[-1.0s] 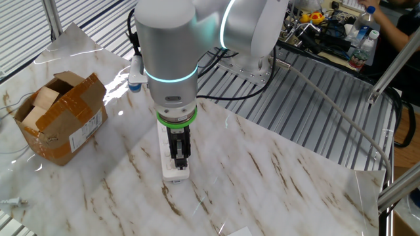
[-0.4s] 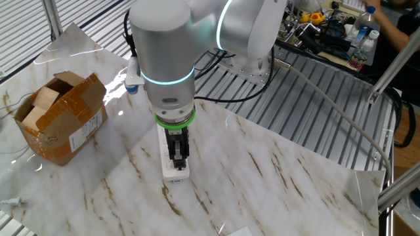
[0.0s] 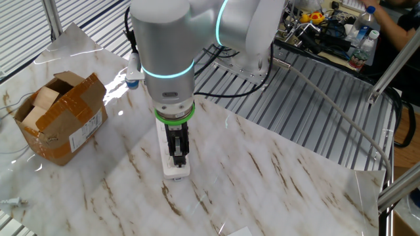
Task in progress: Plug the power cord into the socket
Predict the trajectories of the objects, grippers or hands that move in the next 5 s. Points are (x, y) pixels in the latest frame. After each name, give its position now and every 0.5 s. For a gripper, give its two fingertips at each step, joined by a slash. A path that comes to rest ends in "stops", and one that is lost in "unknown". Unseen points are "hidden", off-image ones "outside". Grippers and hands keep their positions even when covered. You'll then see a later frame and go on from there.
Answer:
gripper: (183, 164)/(182, 152) (183, 164)/(183, 152) (183, 164)/(183, 153) (183, 164)/(183, 152) (182, 167)/(182, 155) (182, 168)/(183, 156) (182, 169)/(183, 157) (183, 175)/(185, 153) (185, 168)/(185, 144) (185, 161)/(184, 144) (182, 156)/(182, 153)

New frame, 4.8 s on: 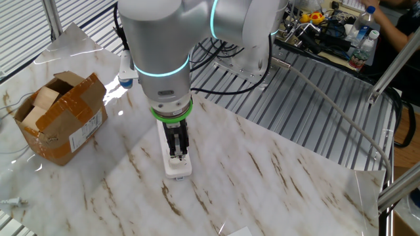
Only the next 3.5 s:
gripper: (183, 158)/(182, 150) (182, 155)/(182, 155) (182, 156)/(182, 156) (183, 157)/(183, 157) (183, 153)/(183, 153) (181, 141)/(181, 141) (176, 138)/(176, 138) (163, 138)/(163, 138)

